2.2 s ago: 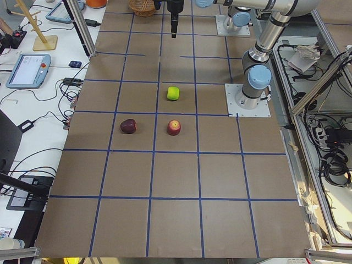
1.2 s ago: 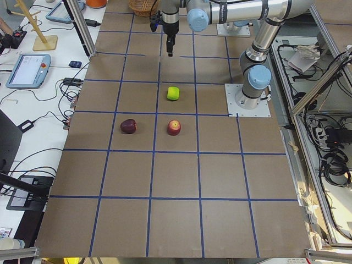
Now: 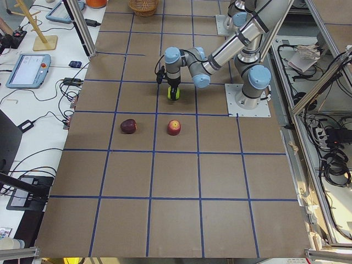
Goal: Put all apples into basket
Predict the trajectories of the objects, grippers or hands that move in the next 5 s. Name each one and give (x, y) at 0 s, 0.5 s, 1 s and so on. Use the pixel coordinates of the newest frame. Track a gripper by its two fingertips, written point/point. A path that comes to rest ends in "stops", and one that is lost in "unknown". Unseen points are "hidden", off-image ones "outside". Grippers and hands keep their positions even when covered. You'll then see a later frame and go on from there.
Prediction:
green apple: (173, 94) (170, 80) (167, 66) (164, 53) (163, 52) (163, 52) (163, 52) (163, 52) (163, 51) (162, 50) (161, 47)
robot's left gripper: (174, 100)/(176, 89) (171, 97)/(171, 88) (166, 74)/(164, 65) (169, 58)/(164, 50) (166, 54)/(160, 45) (164, 54)/(160, 44) (161, 80)/(162, 70) (161, 109)/(164, 97) (166, 126)/(170, 113) (173, 134)/(177, 121) (174, 135)/(177, 124)
robot's right gripper: outside outside outside outside (165, 1)/outside (162, 11)/(163, 4) (159, 29)/(162, 22) (157, 42)/(163, 36) (158, 50)/(164, 44) (160, 54)/(166, 48) (157, 50)/(163, 45)

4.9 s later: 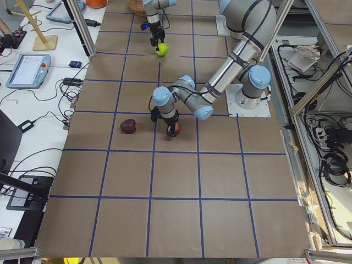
red-yellow apple: (174, 128) (168, 108) (161, 81) (155, 57) (158, 55) (159, 54) (159, 54) (159, 54) (159, 54) (159, 54) (154, 44)
robot's left gripper: (174, 136)/(177, 123) (165, 122)/(167, 112) (156, 86)/(155, 77) (159, 61)/(155, 54) (164, 58)/(159, 51) (162, 51)/(154, 42) (149, 60)/(143, 49) (139, 84)/(138, 73) (128, 107)/(130, 95) (123, 126)/(126, 114) (127, 132)/(130, 120)
robot's right gripper: (158, 51)/(163, 47) (149, 29)/(154, 24) (145, 3)/outside outside outside outside (146, 1)/outside (150, 24)/(152, 17) (156, 45)/(160, 38) (159, 55)/(164, 48) (160, 57)/(164, 51)

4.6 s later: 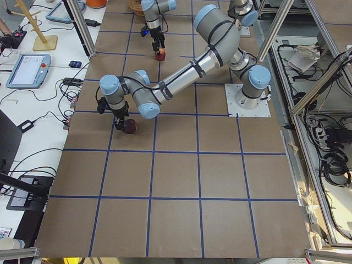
red-yellow apple: (159, 54) (153, 40) (146, 26) (140, 12) (141, 8) (142, 4) (143, 1) (144, 1) (145, 1) (145, 1) hidden
dark red apple: (129, 127) (131, 118) (134, 109) (137, 99) (146, 82) (155, 65) (161, 52) stops
robot's left gripper: (124, 129)/(127, 116) (128, 133)/(131, 120) (130, 129)/(132, 118) (140, 102)/(140, 92) (150, 68)/(147, 60) (160, 56)/(156, 49) (164, 53)/(159, 45) (169, 42)/(166, 34) (175, 38)/(176, 28) (171, 39)/(171, 28) (170, 39)/(171, 28)
robot's right gripper: (160, 56)/(164, 49) (160, 57)/(164, 51) (151, 44)/(155, 39) (140, 14)/(143, 9) (139, 2)/outside outside (144, 0)/outside outside outside (151, 6)/outside (156, 32)/(153, 24)

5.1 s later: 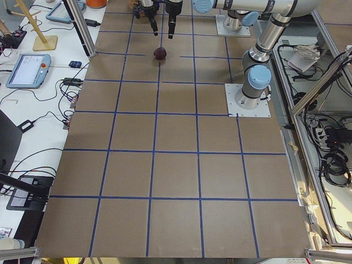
dark red apple: (159, 53) (159, 53) (159, 53) (159, 53) (156, 48) (150, 34) (144, 14) (140, 1) stops
robot's right gripper: (157, 35)/(154, 28) (158, 51)/(155, 43) (161, 54)/(158, 46) (164, 57)/(161, 49) (162, 57)/(161, 50) (147, 33)/(149, 27) (142, 8)/(144, 2) (142, 5)/outside outside outside outside

